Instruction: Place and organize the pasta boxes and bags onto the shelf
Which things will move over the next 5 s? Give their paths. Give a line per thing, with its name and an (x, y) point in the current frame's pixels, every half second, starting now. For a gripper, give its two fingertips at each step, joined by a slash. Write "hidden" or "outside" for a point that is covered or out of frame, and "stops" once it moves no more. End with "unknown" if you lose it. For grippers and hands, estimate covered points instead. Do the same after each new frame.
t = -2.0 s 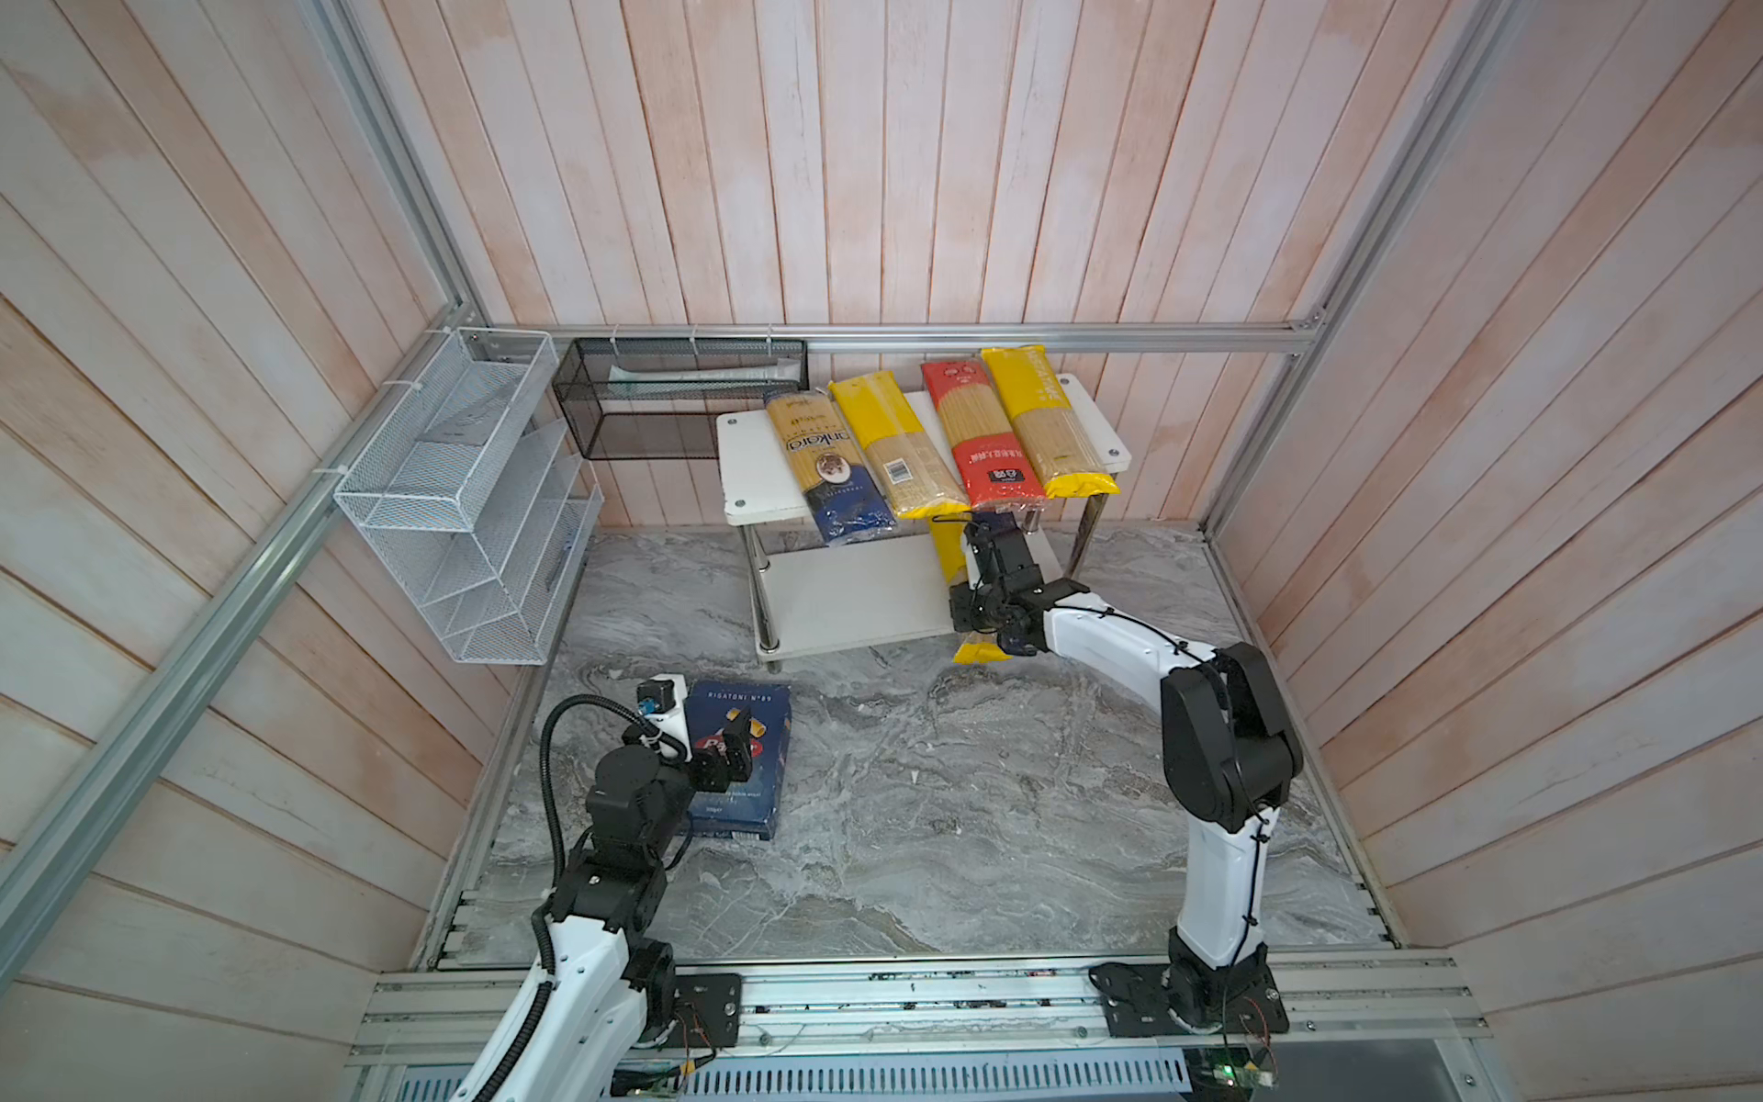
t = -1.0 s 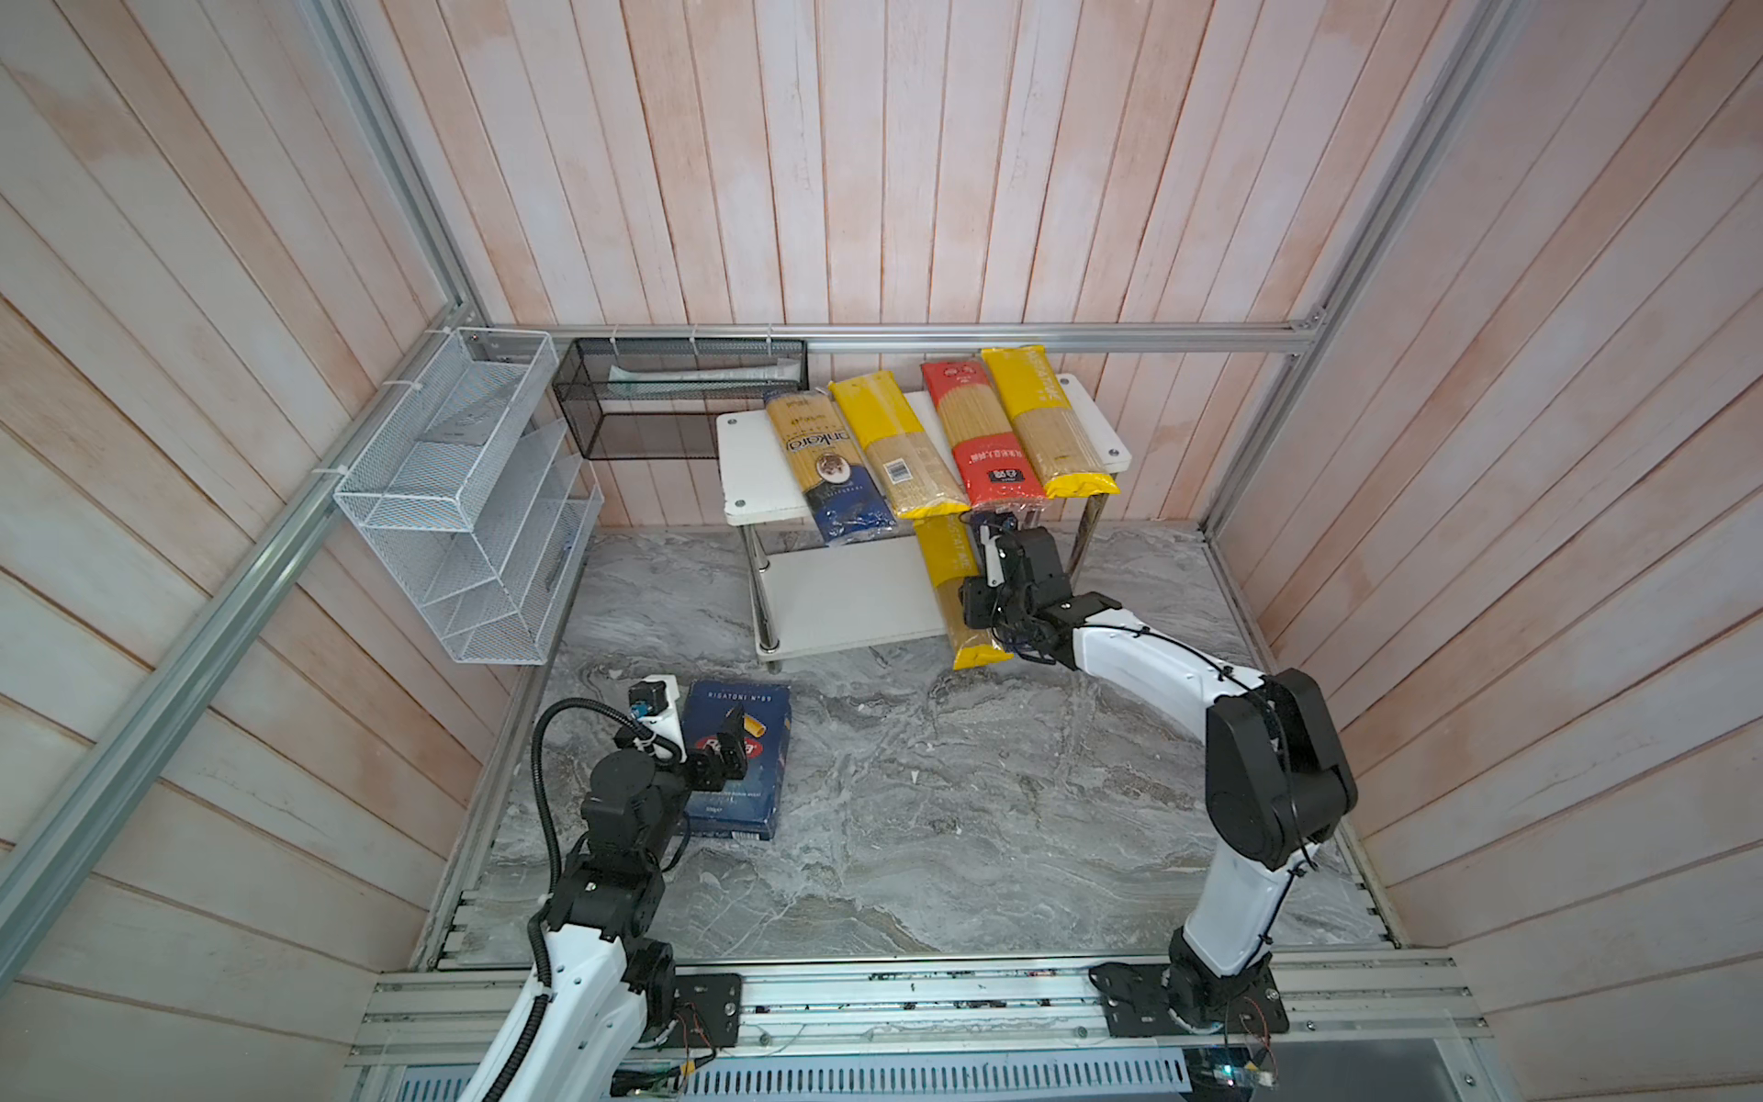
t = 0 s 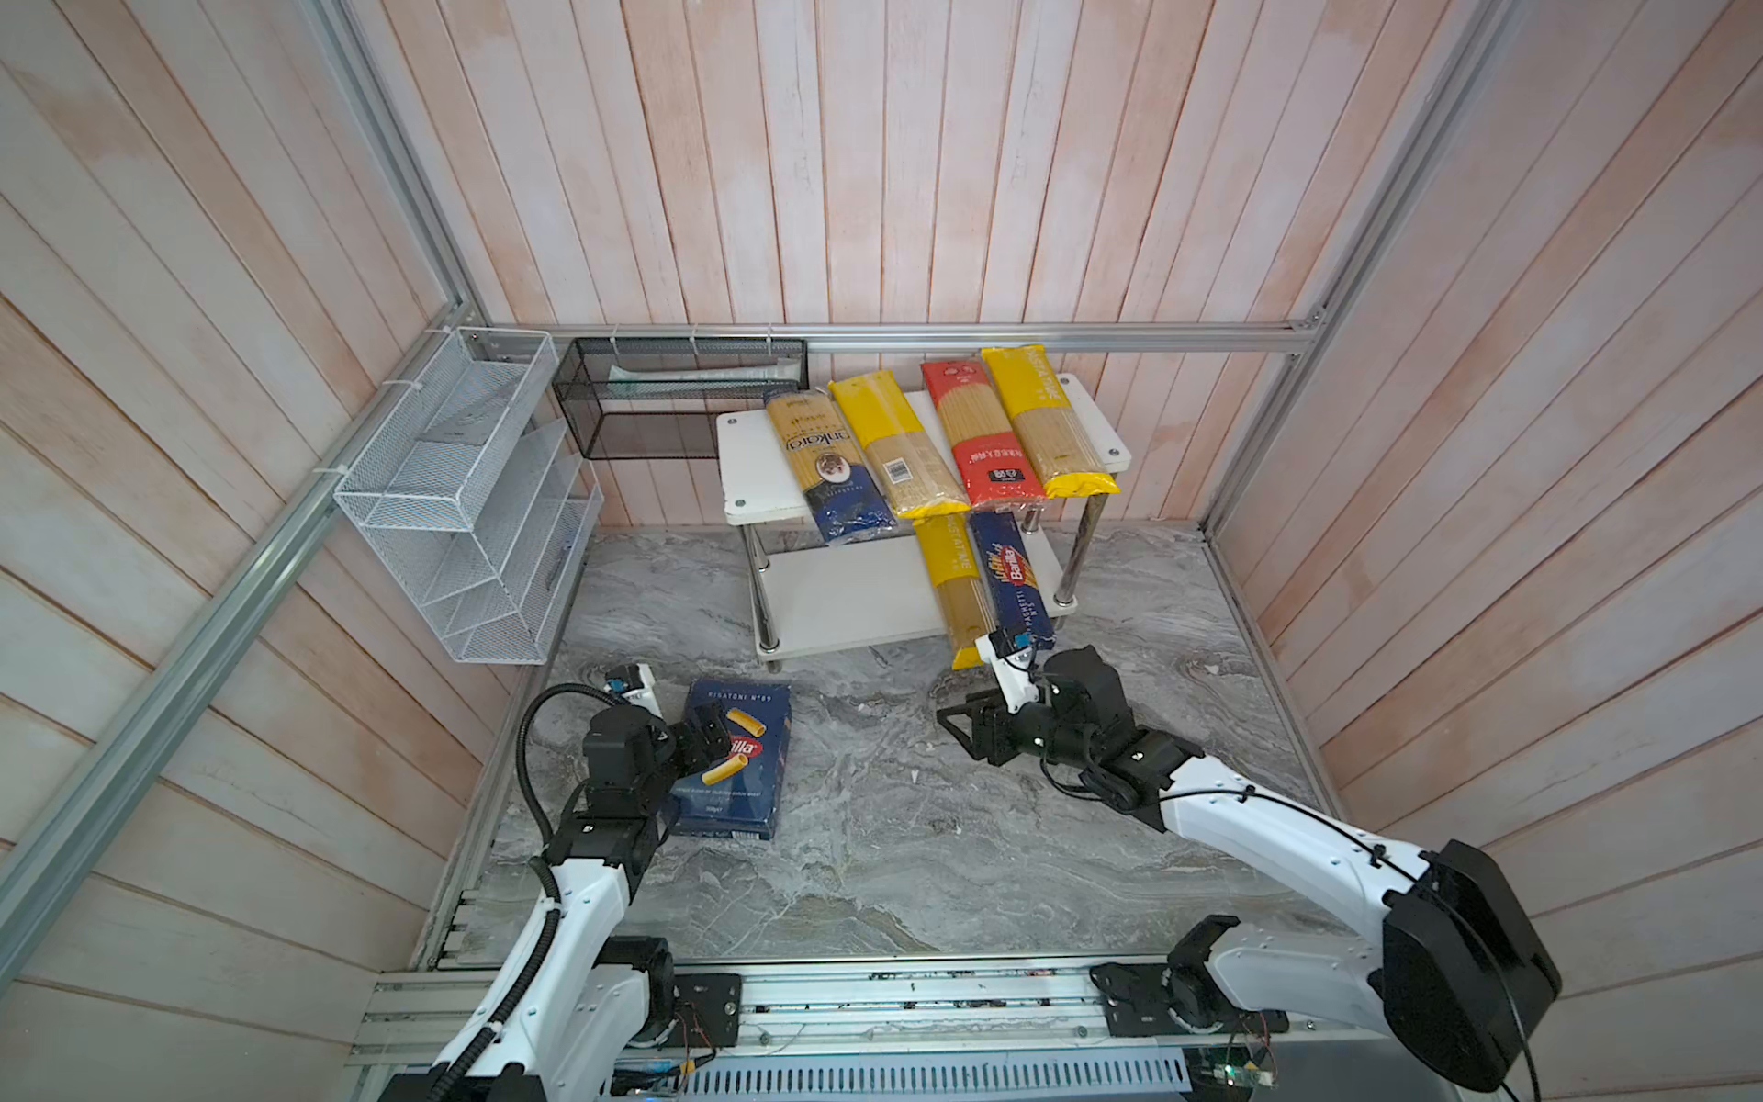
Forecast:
wide blue Barilla pasta box: (733, 758) (733, 758) (733, 758) (733, 760) (775, 777) (788, 786) (791, 788) (791, 788) (791, 787) (793, 786) (801, 776)
robot's left gripper: (657, 726)/(720, 705) (678, 725)/(736, 704) (681, 717)/(739, 697) (683, 713)/(740, 693) (758, 700)/(810, 695) (801, 711)/(855, 714) (721, 763)/(782, 743) (715, 795)/(776, 768) (705, 825)/(768, 792) (724, 816)/(784, 785) (732, 809)/(795, 785)
robot's right gripper: (939, 714)/(965, 702) (942, 726)/(967, 714) (946, 730)/(971, 719) (948, 730)/(974, 719) (944, 735)/(971, 725) (926, 734)/(954, 722) (862, 749)/(888, 730) (850, 761)/(874, 741) (839, 767)/(863, 747) stops

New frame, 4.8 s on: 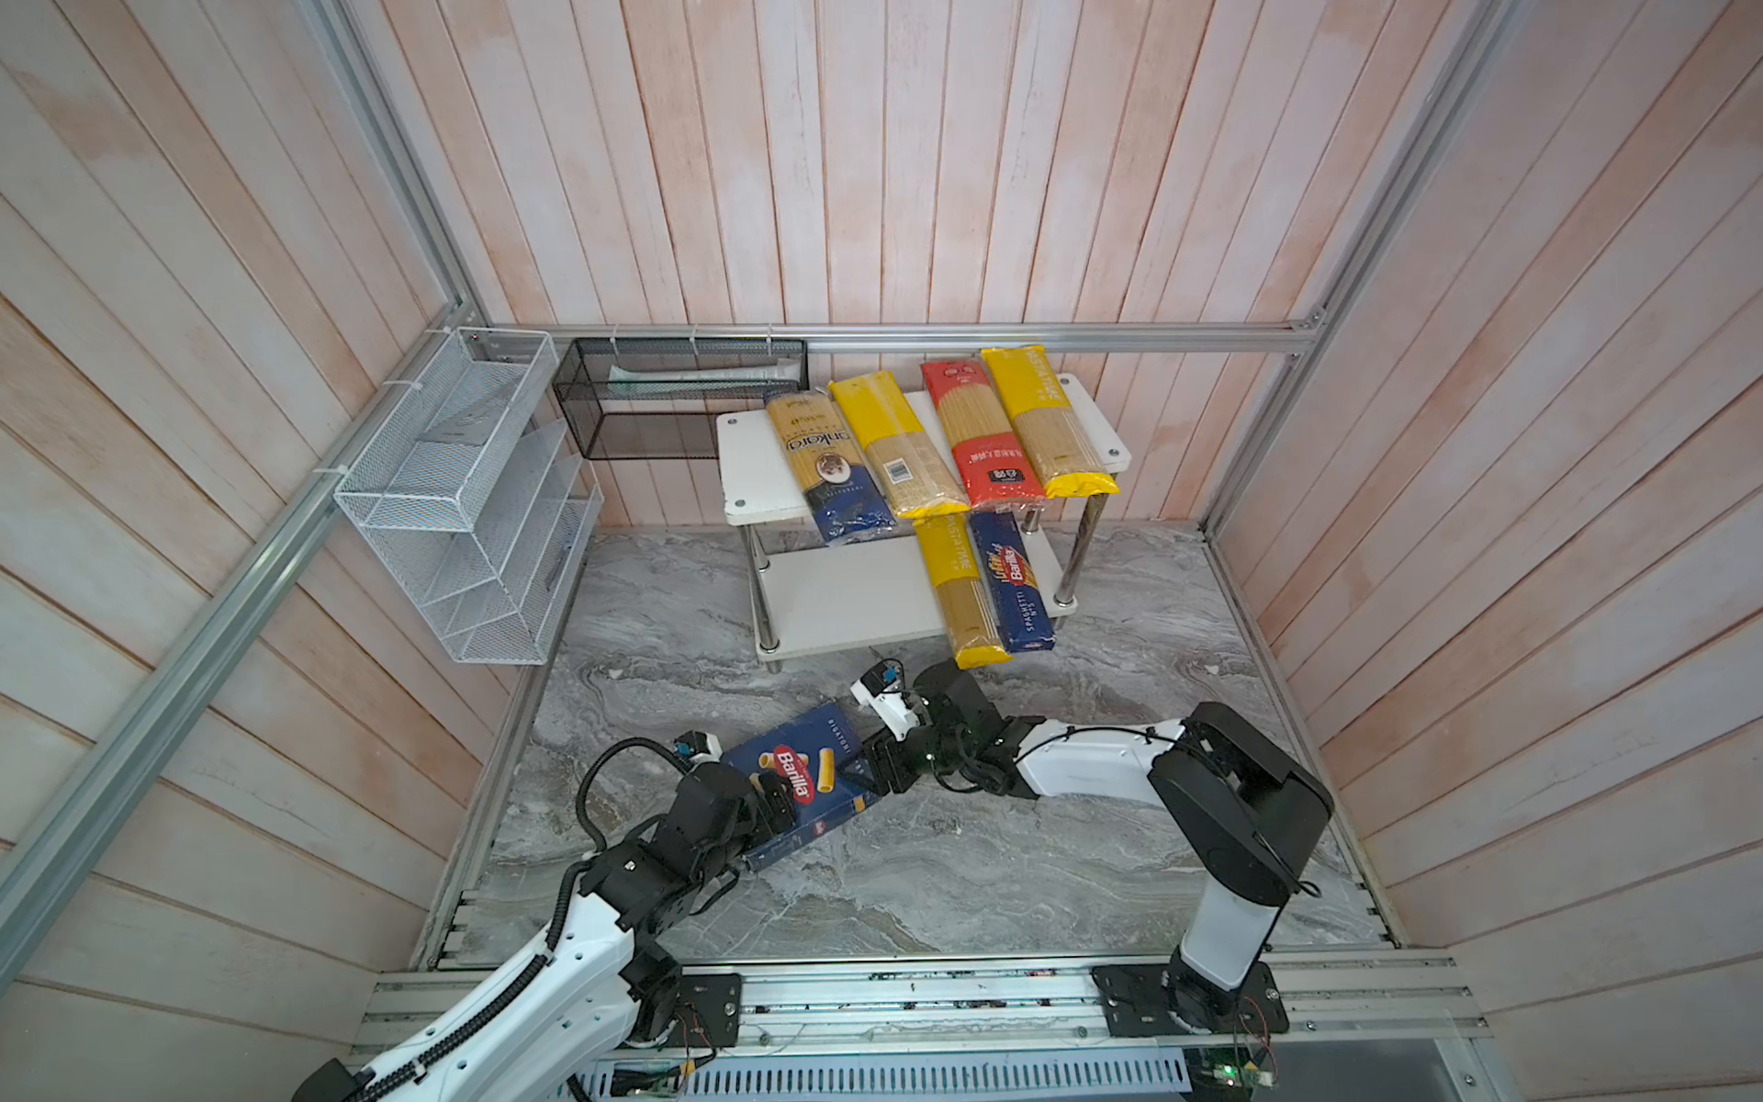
wide blue Barilla pasta box: (793, 785) (810, 766) (826, 746) (842, 723) (858, 691) (865, 642) (870, 621) (871, 607) (869, 593) stops
robot's left gripper: (730, 813)/(790, 785) (738, 804)/(802, 785) (752, 778)/(817, 766) (768, 744)/(834, 735) (787, 701)/(853, 697) (792, 651)/(859, 646) (802, 625)/(866, 621) (807, 609)/(871, 605) (802, 591)/(866, 587) (796, 582)/(860, 581) (787, 584)/(852, 587)
robot's right gripper: (837, 772)/(858, 754) (840, 769)/(860, 753) (850, 749)/(871, 734) (864, 727)/(888, 713) (883, 695)/(909, 684) (886, 643)/(913, 635) (893, 623)/(919, 616) (895, 605)/(920, 601) (887, 587)/(912, 585) stops

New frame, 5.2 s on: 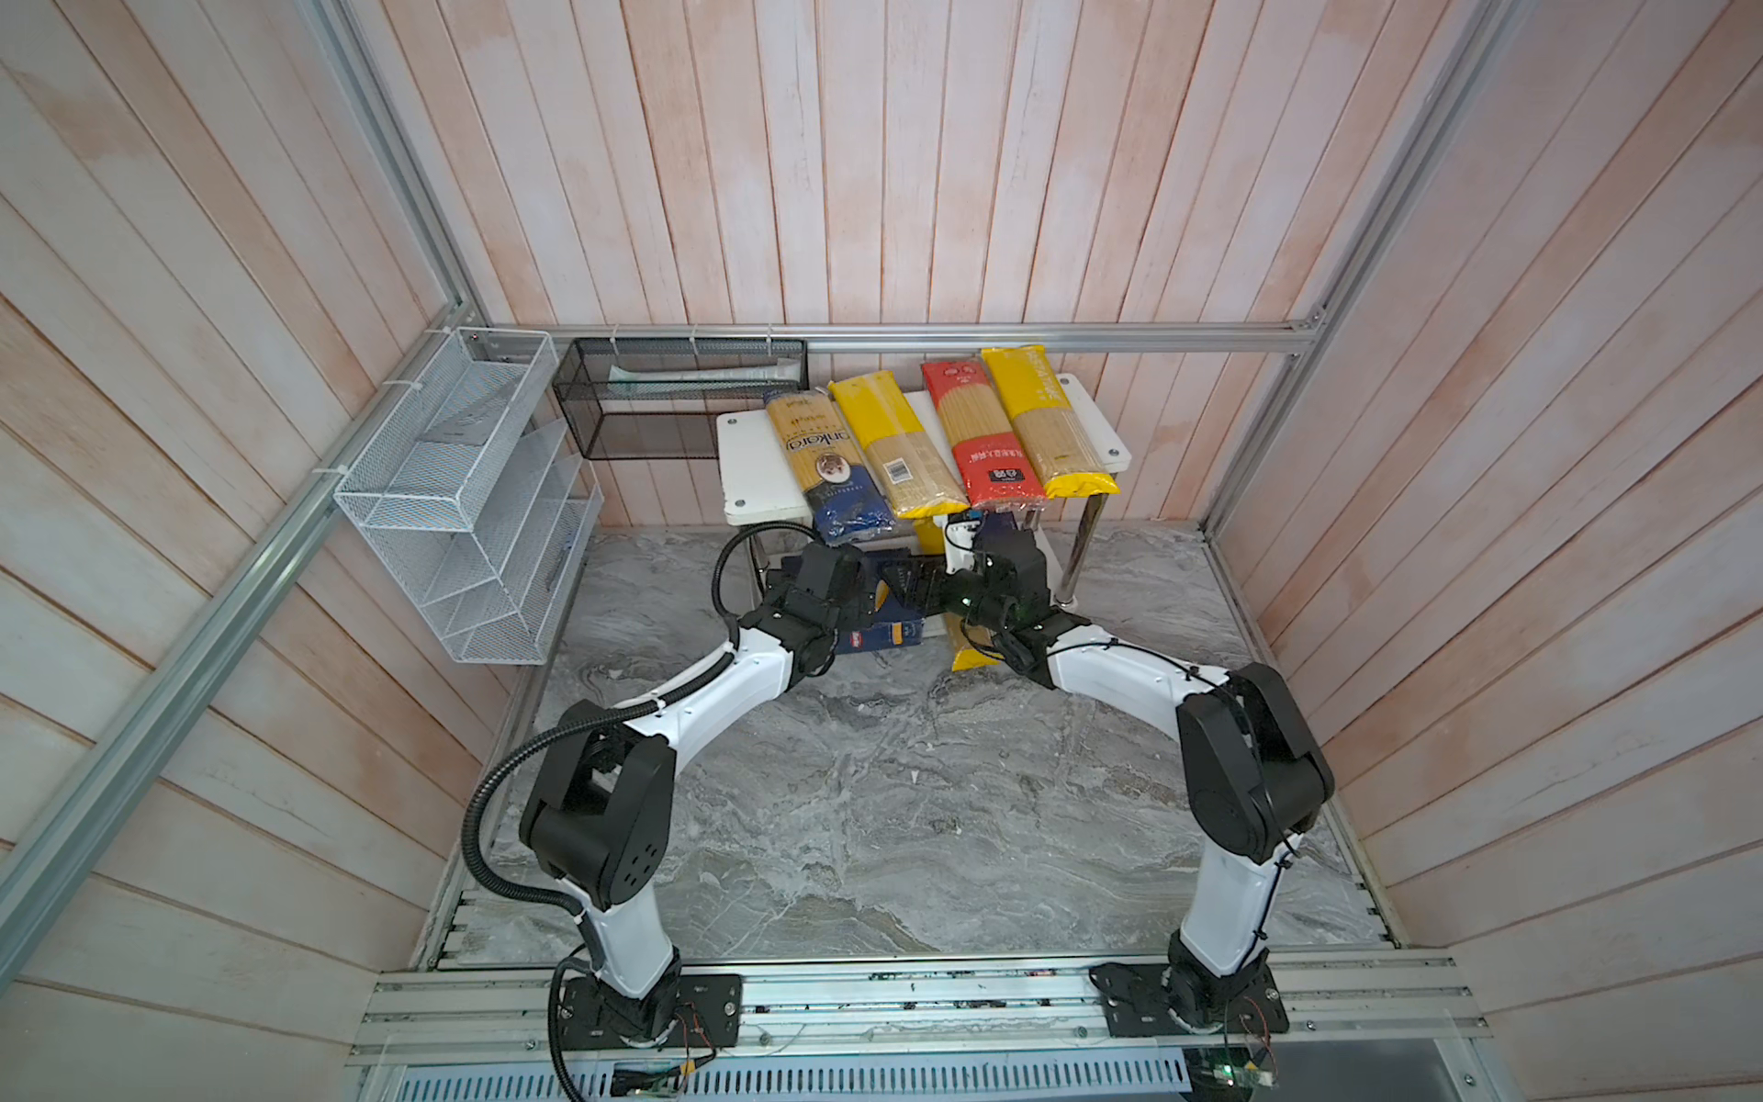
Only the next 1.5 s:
robot's left gripper: (789, 578)/(856, 584) (785, 632)/(853, 635) (713, 691)/(784, 682) (628, 702)/(699, 682)
robot's right gripper: (877, 567)/(903, 563) (889, 612)/(915, 606) (931, 666)/(964, 655) (1103, 657)/(1173, 667)

